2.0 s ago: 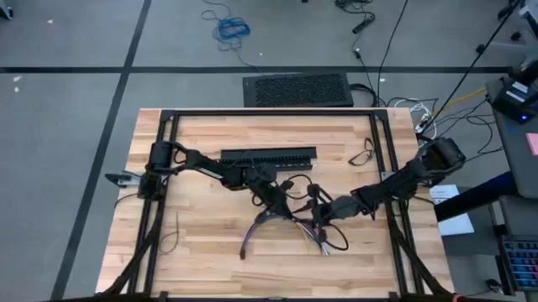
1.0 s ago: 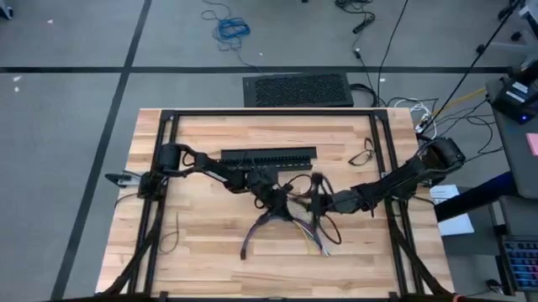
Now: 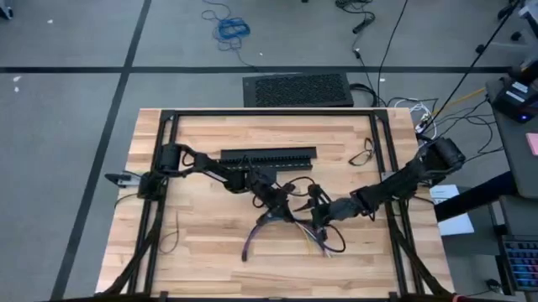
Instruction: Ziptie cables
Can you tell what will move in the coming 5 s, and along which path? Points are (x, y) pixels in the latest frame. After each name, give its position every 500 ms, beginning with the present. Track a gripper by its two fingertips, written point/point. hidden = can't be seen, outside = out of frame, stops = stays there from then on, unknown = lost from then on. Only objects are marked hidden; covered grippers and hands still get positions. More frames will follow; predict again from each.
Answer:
black zip tie: (292, 215) (292, 215) (291, 215) (291, 216) (291, 215) (292, 215) (294, 212) (297, 205) (298, 200) stops
left gripper: (257, 224)/(294, 221) (257, 224)/(294, 221) (258, 223)/(294, 220) (259, 218)/(295, 214) (259, 219)/(294, 214) (259, 220)/(294, 215) (260, 218)/(295, 213) (262, 219)/(297, 212) (262, 223)/(295, 216) (262, 224)/(293, 218) (259, 224)/(283, 219)
right gripper: (292, 211)/(297, 221) (292, 215)/(296, 221) (292, 215)/(295, 218) (292, 214)/(294, 217) (292, 214)/(294, 216) (292, 214)/(294, 216) (294, 205)/(296, 207) (298, 189)/(299, 191) (302, 178)/(303, 181) (303, 172)/(304, 176) (301, 183)/(302, 189)

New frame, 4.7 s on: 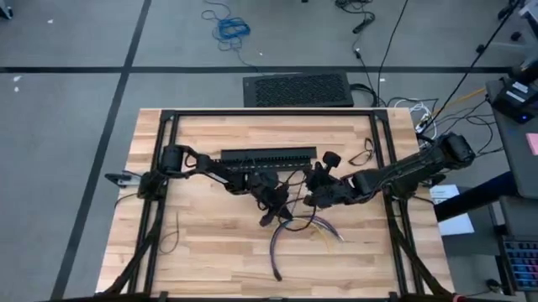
multicolored cable bundle: (295, 231) (295, 231) (294, 231) (291, 228) (278, 217) (276, 211) stops
black zip tie: (298, 198) (293, 198) (289, 198) (285, 196) (275, 184) (280, 174) stops
black zip tie: (171, 237) (171, 237) (171, 237) (171, 237) (171, 237) hidden hidden hidden hidden (230, 210) (233, 210)
left gripper: (261, 225)/(293, 219) (258, 223)/(277, 219) (255, 221)/(261, 218) (229, 228)/(232, 225) (201, 229)/(205, 227) (176, 230)/(186, 235) (171, 224)/(184, 230) (174, 226)/(181, 229) (189, 221)/(192, 222) (223, 206)/(225, 207) (239, 201)/(242, 202)
right gripper: (303, 170)/(304, 174) (300, 192)/(301, 198) (297, 214)/(297, 223) (277, 217)/(279, 225) (261, 207)/(263, 212) (269, 210)/(269, 214) (275, 206)/(276, 215) (275, 206)/(276, 215) (271, 206)/(272, 214) (262, 206)/(263, 213) (257, 205)/(257, 211)

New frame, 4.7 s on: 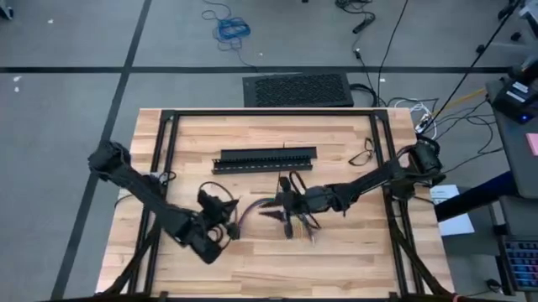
black zip tie: (230, 210) (236, 210) (242, 210) (249, 212) (257, 223) (266, 235) (270, 242) (266, 242) (266, 236) (266, 228) (268, 222)
left gripper: (236, 200)/(239, 201) (241, 202)/(244, 203) (246, 203)/(248, 204) (252, 207)/(254, 208) (262, 222)/(264, 220) (272, 236)/(274, 232) (279, 247)/(281, 241) (277, 247)/(278, 242) (278, 229)/(278, 226) (277, 221)/(277, 218) (276, 215)/(276, 213)
right gripper: (259, 206)/(259, 213) (256, 204)/(256, 210) (252, 202)/(254, 206) (252, 203)/(254, 207) (264, 216)/(265, 222) (275, 228)/(277, 236) (280, 234)/(282, 243) (277, 237)/(278, 241) (274, 225)/(277, 228) (280, 220)/(282, 226) (275, 211)/(276, 219)

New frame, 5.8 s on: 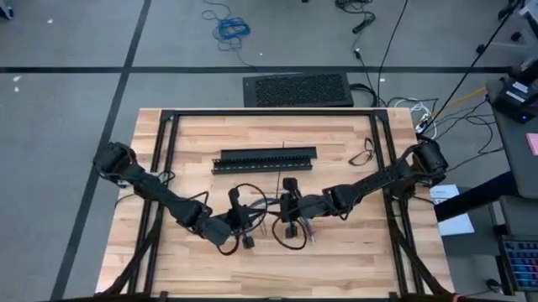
black zip tie: (261, 221) (260, 220) (260, 220) (259, 220) (258, 220) (255, 220) (252, 220) (250, 220) (250, 221) (247, 220) (239, 217)
left gripper: (266, 212)/(266, 210) (265, 213)/(264, 210) (264, 213)/(263, 210) (263, 213)/(262, 211) (260, 214)/(259, 212) (253, 217)/(252, 215) (245, 220)/(244, 218) (246, 219)/(245, 217) (251, 216)/(250, 213) (250, 214)/(249, 211) (239, 213)/(239, 210)
right gripper: (266, 211)/(266, 213) (264, 211)/(265, 213) (263, 211)/(264, 214) (262, 211)/(263, 214) (261, 211)/(262, 214) (259, 213)/(260, 216) (257, 216)/(258, 218) (256, 215)/(257, 218) (255, 213)/(256, 215) (253, 211)/(254, 213) (249, 208)/(251, 211)

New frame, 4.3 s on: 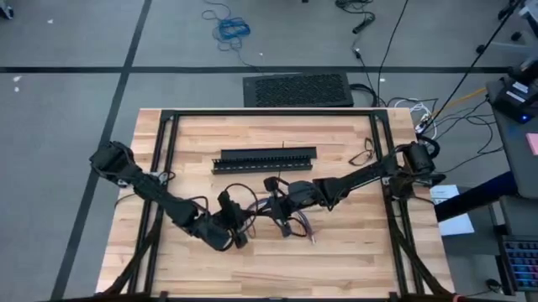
black zip tie: (280, 174) (281, 174) (283, 174) (288, 174) (298, 175) (302, 176) (298, 175) (293, 175) stops
black zip tie: (250, 221) (242, 218) (234, 215) (230, 212) (232, 211) (235, 210) (237, 210) stops
left gripper: (255, 214)/(254, 211) (244, 213)/(243, 210) (233, 212)/(232, 209) (227, 209)/(226, 207) (230, 204)/(228, 202) (233, 202)/(231, 200) (237, 203)/(235, 201) (241, 205)/(239, 203) stops
right gripper: (255, 211)/(256, 214) (251, 209)/(252, 212) (247, 207)/(249, 210) (245, 205)/(248, 209) (247, 205)/(249, 209) (247, 204)/(250, 209) (245, 203)/(248, 209) (242, 201)/(245, 210) (241, 200)/(245, 209) stops

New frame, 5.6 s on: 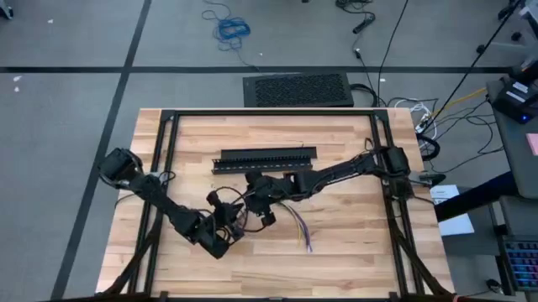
right gripper: (243, 202)/(245, 208) (244, 204)/(246, 209) (245, 205)/(247, 209) (245, 207)/(247, 210) (244, 210)/(247, 212) stops

